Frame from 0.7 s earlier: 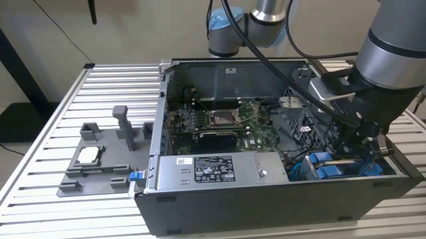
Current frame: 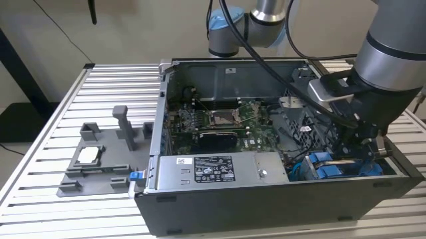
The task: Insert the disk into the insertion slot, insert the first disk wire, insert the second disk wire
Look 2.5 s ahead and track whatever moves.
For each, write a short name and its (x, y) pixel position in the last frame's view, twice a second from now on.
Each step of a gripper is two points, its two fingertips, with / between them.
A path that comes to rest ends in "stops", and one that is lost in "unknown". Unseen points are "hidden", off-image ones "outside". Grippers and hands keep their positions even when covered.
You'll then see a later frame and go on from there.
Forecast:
gripper: (340, 151)/(341, 154) (339, 149)/(342, 155) (341, 146)/(345, 153) (343, 144)/(347, 150) (344, 141)/(348, 148) (345, 140)/(349, 147)

